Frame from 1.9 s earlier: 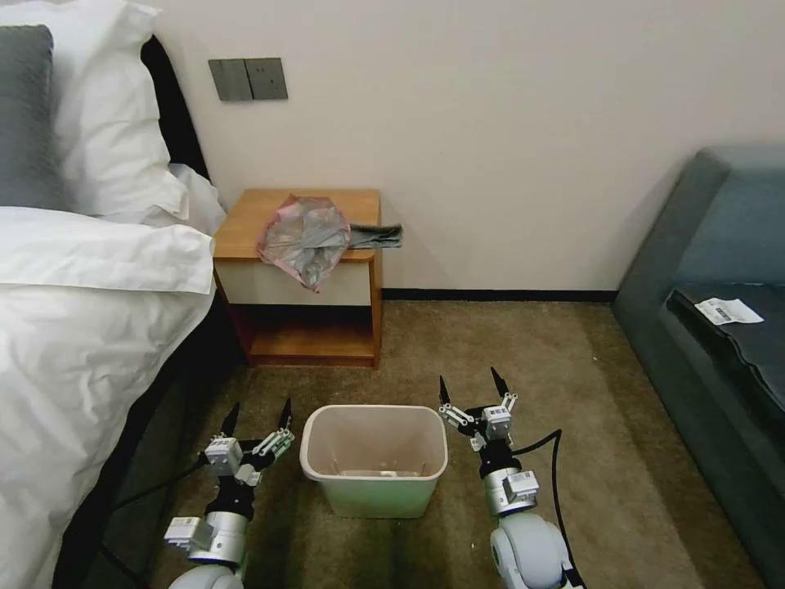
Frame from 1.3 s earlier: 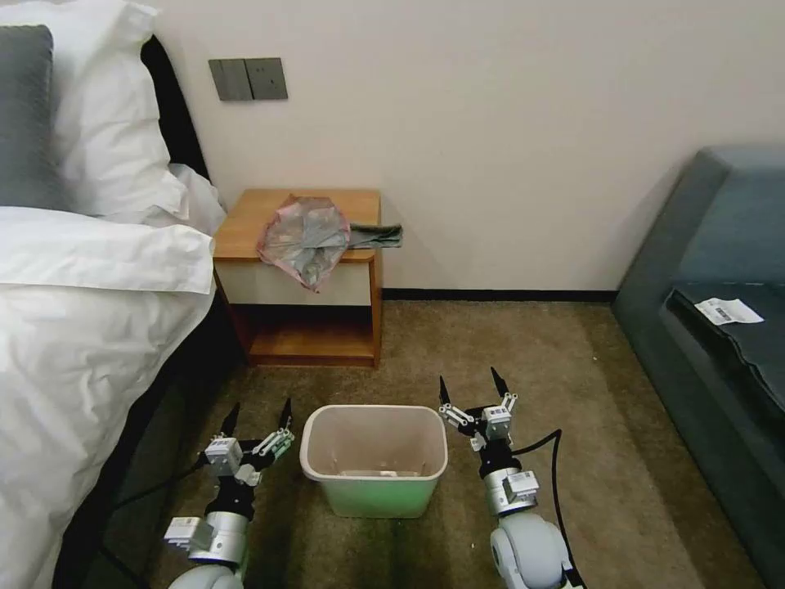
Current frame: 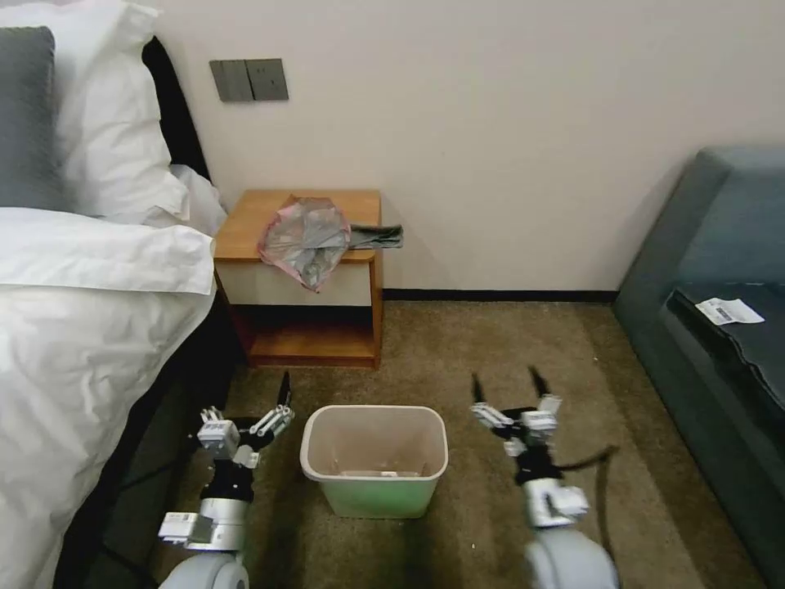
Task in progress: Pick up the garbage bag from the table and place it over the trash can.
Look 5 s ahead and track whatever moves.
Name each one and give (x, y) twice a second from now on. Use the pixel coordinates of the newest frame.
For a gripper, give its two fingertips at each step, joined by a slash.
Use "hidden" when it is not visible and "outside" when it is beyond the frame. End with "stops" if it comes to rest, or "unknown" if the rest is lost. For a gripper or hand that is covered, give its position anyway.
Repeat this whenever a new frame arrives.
gray garbage bag with pink rim: (318, 240) (318, 240) (318, 240) (318, 240) (318, 240) (318, 240) (318, 240) (320, 239) (322, 239) (323, 255) (313, 305)
robot's left gripper: (230, 375)/(287, 373) (222, 373)/(280, 370) (208, 375)/(267, 369) (209, 372)/(267, 366) (212, 377)/(268, 370) (207, 382)/(264, 373) (206, 383)/(263, 373) (206, 384)/(264, 374) (207, 384)/(264, 374) (207, 389)/(264, 379) (217, 379)/(270, 370)
robot's right gripper: (537, 369)/(481, 375) (574, 352)/(511, 358) (539, 267)/(483, 292) (460, 226)/(429, 265) (408, 222)/(396, 262) (392, 205)/(384, 245) (385, 212)/(380, 246) (386, 225)/(384, 237) (387, 234)/(387, 234) (387, 238)/(387, 239) (381, 295)/(381, 295)

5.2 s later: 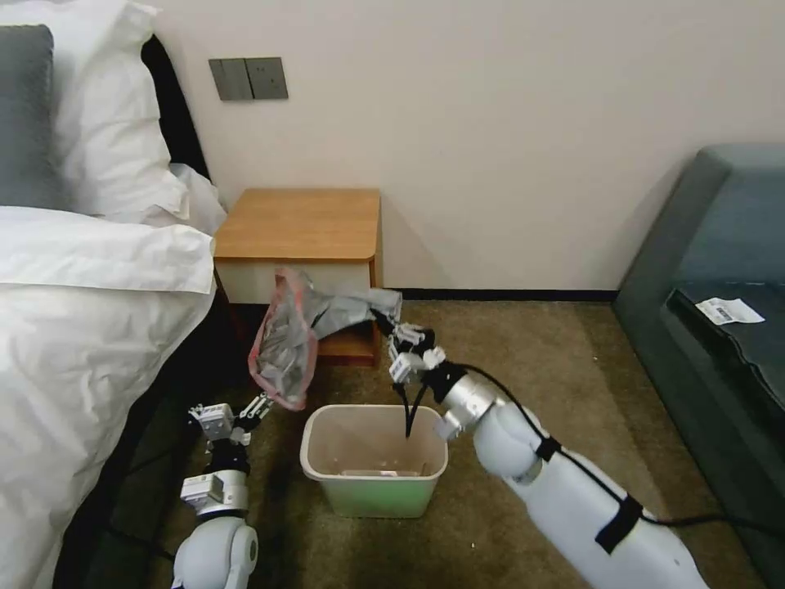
gray garbage bag with pink rim: (307, 331) (310, 382) (315, 409) (310, 448) (315, 454) (319, 448) (322, 447) (330, 450) stops
robot's left gripper: (210, 378)/(264, 367) (196, 377)/(251, 364) (118, 357)/(182, 336) (124, 367)/(187, 347) (140, 374)/(204, 358) (144, 368)/(208, 353) (148, 370)/(212, 356) (151, 363)/(215, 348) (237, 379)/(287, 359) (306, 413)/(349, 401) (306, 405)/(348, 394)
robot's right gripper: (373, 311)/(373, 311) (380, 378)/(380, 378) (390, 403)/(390, 404) (403, 430)/(403, 430) (412, 423)/(406, 440) (424, 405)/(406, 454) (434, 397)/(420, 459) (435, 385)/(418, 450) (441, 348)/(406, 401) (438, 348)/(403, 400) (436, 354)/(401, 406)

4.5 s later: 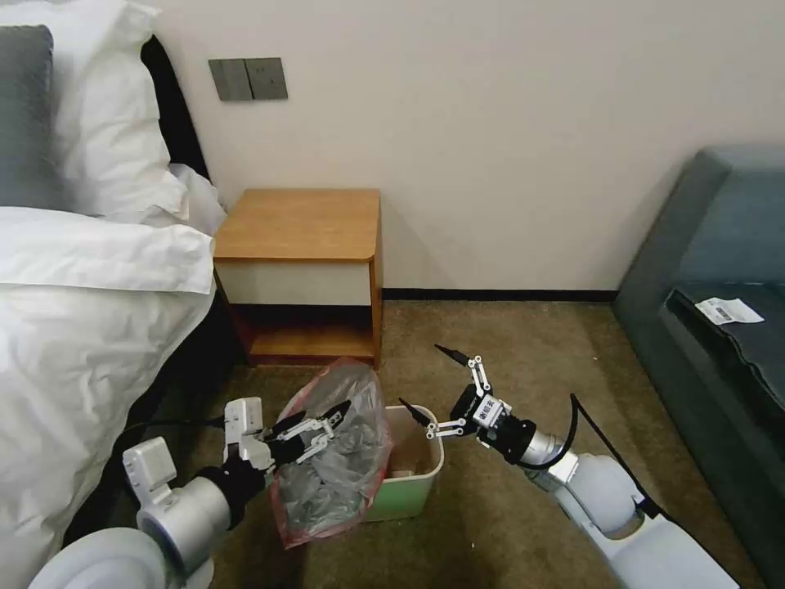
gray garbage bag with pink rim: (331, 450) (335, 448) (339, 446) (342, 444) (343, 450) (342, 455) (341, 459) (330, 449) (313, 429) (296, 410) (291, 405)
light green trash can: (372, 463) (373, 462) (375, 462) (377, 461) (379, 463) (381, 463) (380, 464) (370, 449) (354, 425) (339, 400) (334, 391)
robot's left gripper: (306, 413)/(349, 401) (306, 405)/(348, 394) (297, 416)/(336, 404) (304, 432)/(343, 423) (303, 442)/(343, 436) (310, 448)/(335, 446) (323, 452)/(329, 451) (311, 441)/(316, 440) (277, 386)/(281, 385) (261, 376)/(265, 375) (261, 375)/(266, 374)
robot's right gripper: (438, 348)/(403, 400) (436, 354)/(401, 406) (436, 357)/(402, 410) (432, 359)/(397, 413) (437, 362)/(402, 416) (436, 361)/(402, 415) (436, 361)/(402, 415) (436, 356)/(399, 410) (426, 336)/(380, 379) (369, 341)/(319, 376) (337, 353)/(292, 395)

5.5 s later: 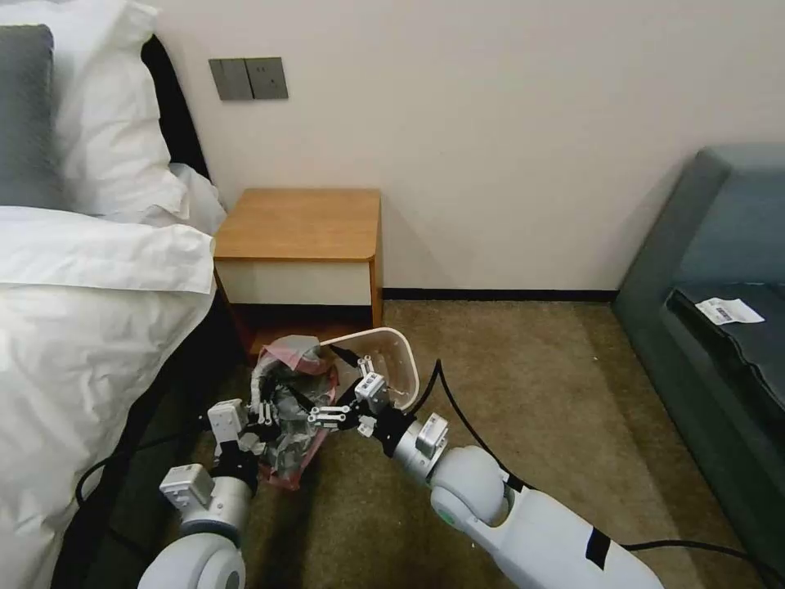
gray garbage bag with pink rim: (294, 407) (294, 410) (292, 410) (299, 406) (307, 401) (310, 395) (305, 388) (302, 382) stops
light green trash can: (336, 385) (336, 395) (332, 394) (331, 393) (330, 393) (324, 390) (315, 382) stops
robot's left gripper: (268, 380)/(272, 379) (267, 379)/(271, 378) (264, 377)/(268, 376) (262, 382)/(267, 380) (254, 380)/(258, 379) (255, 370)/(259, 369) (240, 370)/(244, 369) stops
robot's right gripper: (332, 349)/(291, 387) (316, 359)/(298, 376) (307, 368)/(307, 368) (322, 335)/(322, 335) (355, 320)/(355, 321) (384, 316)/(384, 316) (399, 312)/(385, 325) (425, 314)/(382, 346) (377, 354)/(331, 364) (375, 354)/(331, 362) (361, 350)/(339, 354)

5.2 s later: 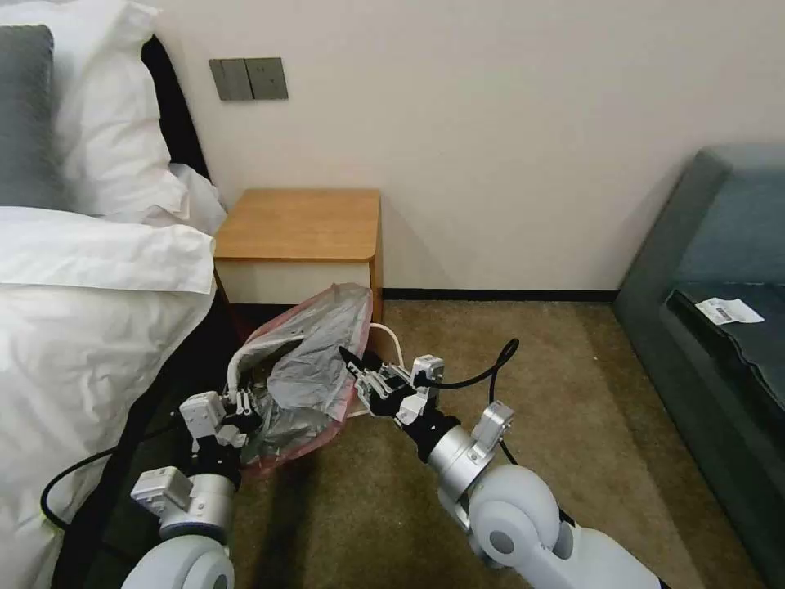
gray garbage bag with pink rim: (304, 379) (308, 378) (312, 376) (322, 375) (341, 372) (353, 370) (364, 369) (369, 368) (367, 365) (350, 342) (330, 349)
light green trash can: (316, 377) (315, 377) (313, 377) (320, 377) (337, 375) (350, 372) (363, 370) (367, 369) (365, 366) (348, 342) (327, 350)
robot's left gripper: (244, 365)/(248, 364) (244, 368)/(247, 367) (239, 369)/(243, 368) (239, 362)/(243, 361) (261, 368)/(264, 367) (272, 367)/(276, 365) (290, 366)/(293, 364) (287, 362)/(290, 359) (282, 357)/(285, 354) (273, 340)/(275, 338) (259, 354)/(261, 352)
robot's right gripper: (357, 348)/(344, 350) (355, 343)/(355, 343) (396, 325)/(396, 325) (421, 339)/(421, 339) (439, 327)/(439, 327) (446, 321)/(446, 321) (451, 338)/(451, 338) (451, 345)/(451, 345) (456, 347)/(455, 347) (479, 351)/(456, 359) (514, 321)/(462, 341)

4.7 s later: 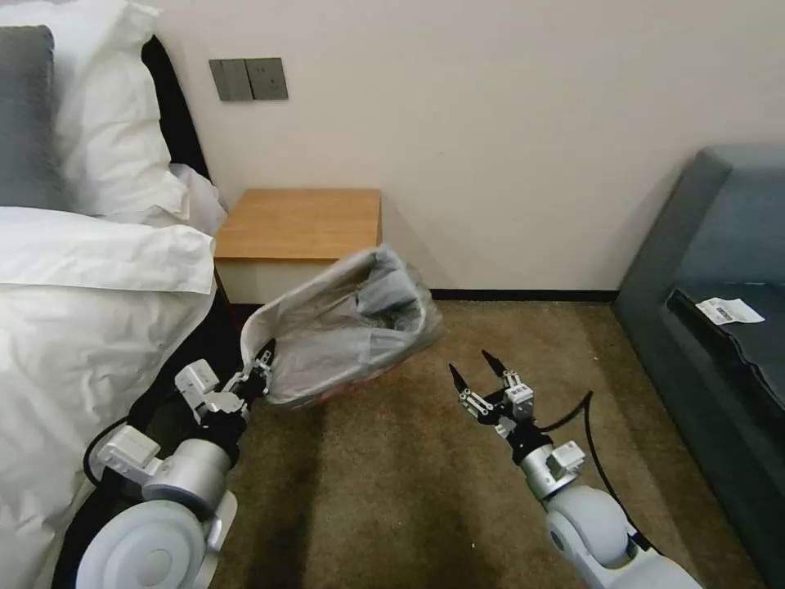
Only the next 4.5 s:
gray garbage bag with pink rim: (342, 329) (321, 362) (335, 379) (342, 383) (345, 382) (349, 387) (353, 392) (357, 395) (345, 392) (337, 389)
light green trash can: (340, 330) (319, 363) (335, 382) (342, 385) (345, 385) (349, 390) (353, 394) (357, 397) (345, 394) (337, 391)
robot's left gripper: (270, 343)/(272, 341) (249, 358)/(252, 357) (259, 360)/(263, 360) (280, 359)/(283, 358) (278, 359)/(281, 359) (277, 360)/(281, 360) (287, 366)/(290, 366) (293, 369)/(297, 370) (272, 365)/(275, 365) (277, 376)/(281, 376)
robot's right gripper: (487, 353)/(454, 367) (511, 289)/(453, 315) (391, 351)/(370, 390) (354, 382)/(353, 386) (335, 387)/(335, 388) (327, 375)/(327, 375) (332, 369)/(332, 370) (326, 370)/(326, 370) (316, 383)/(316, 383) (360, 352)/(360, 352)

